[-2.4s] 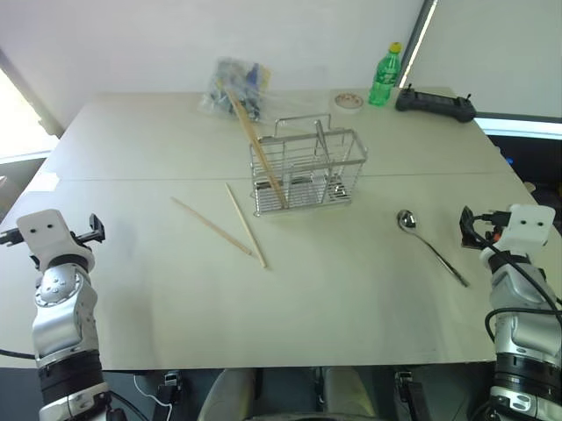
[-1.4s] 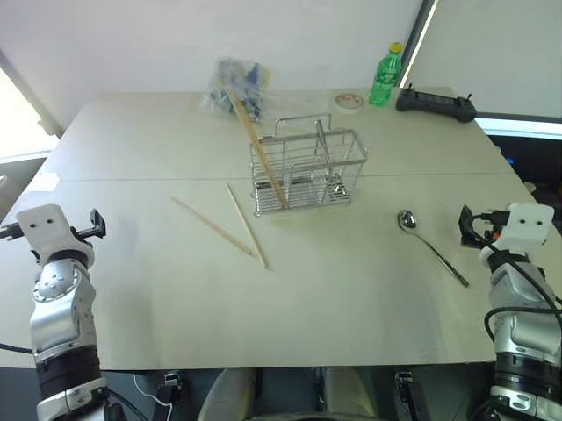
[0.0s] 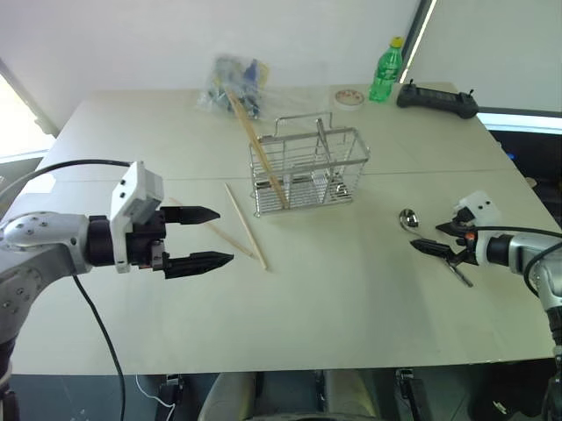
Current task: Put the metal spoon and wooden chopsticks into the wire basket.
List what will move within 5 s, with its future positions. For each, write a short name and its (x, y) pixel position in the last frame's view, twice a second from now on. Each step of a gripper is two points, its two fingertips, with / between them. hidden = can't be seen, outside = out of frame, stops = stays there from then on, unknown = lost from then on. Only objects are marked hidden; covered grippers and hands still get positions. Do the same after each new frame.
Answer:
metal spoon: (433, 248) (433, 248) (433, 248) (433, 248) (433, 238) (440, 109) (365, 81) (341, 113) (324, 155) stops
left gripper: (220, 216)/(234, 256) (222, 216)/(236, 257) (224, 217)/(239, 257) (225, 211)/(240, 252) (224, 200)/(240, 240) (223, 176)/(240, 216) (217, 155)/(237, 193) (218, 153)/(238, 191) (209, 150)/(232, 184) (172, 161)/(207, 178) (135, 173)/(181, 173)
right gripper: (410, 242)/(435, 226) (408, 244)/(431, 227) (408, 246)/(429, 229) (416, 241)/(423, 235) (419, 229)/(422, 226) (433, 103)/(438, 99) (359, 73)/(365, 70) (339, 98)/(351, 94) (330, 111)/(365, 102) (330, 147)/(357, 126) (329, 183)/(348, 150)

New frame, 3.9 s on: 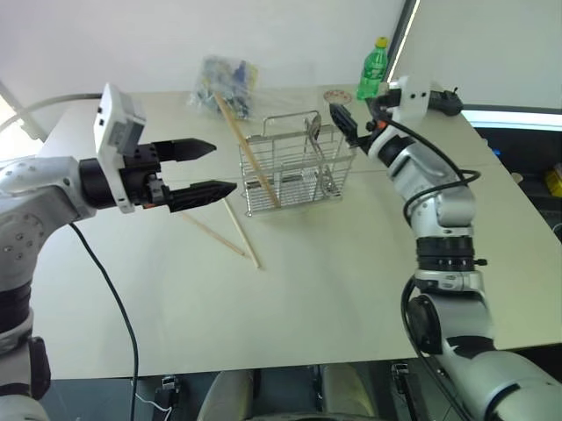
wooden chopstick: (212, 226) (212, 226) (212, 226) (212, 226) (212, 226) (212, 226) (210, 226) (208, 224) (205, 222) (171, 106) (213, 61)
left gripper: (217, 147)/(237, 185) (180, 159)/(212, 179) (142, 171)/(186, 174) (119, 182)/(171, 171) (151, 190)/(193, 180) (162, 195)/(191, 188) (169, 198)/(186, 193) (169, 198)/(180, 194) (169, 198)/(175, 196) outside (217, 4)/(222, 8)
right gripper: (330, 103)/(367, 97) (330, 140)/(358, 121) (330, 176)/(350, 145) (328, 204)/(342, 164) (327, 199)/(345, 162) (330, 206)/(350, 170) (332, 207)/(353, 172) (333, 204)/(354, 169) (334, 202)/(355, 167) (335, 207)/(357, 175) (338, 209)/(362, 180)

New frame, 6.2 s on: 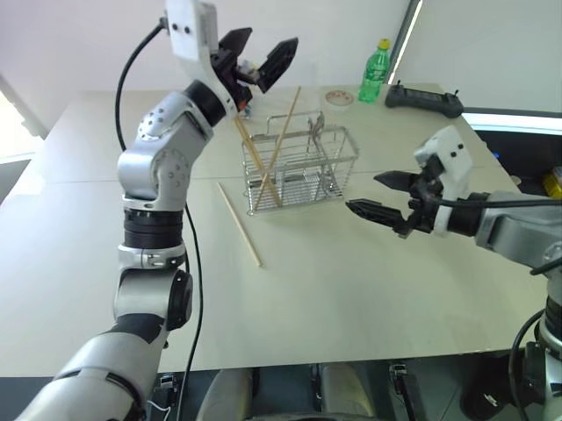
wooden chopstick: (245, 225) (245, 225) (245, 225) (245, 225) (245, 225) (239, 226) (217, 149) (187, 51) (212, 25) (246, 61) (272, 135)
left gripper: (252, 28)/(298, 38) outside (127, 158)/(180, 152) (187, 189)/(228, 182) (210, 195)/(243, 189) (222, 192)/(228, 190) outside outside outside outside (271, 37)/(292, 42)
right gripper: (345, 203)/(373, 177) (345, 204)/(372, 179) (340, 227)/(361, 195) (329, 225)/(351, 195) (326, 219)/(350, 190) (326, 218)/(350, 189) (326, 220)/(351, 192) (327, 222)/(352, 194) (328, 222)/(354, 195) (331, 221)/(358, 195) (333, 218)/(361, 195)

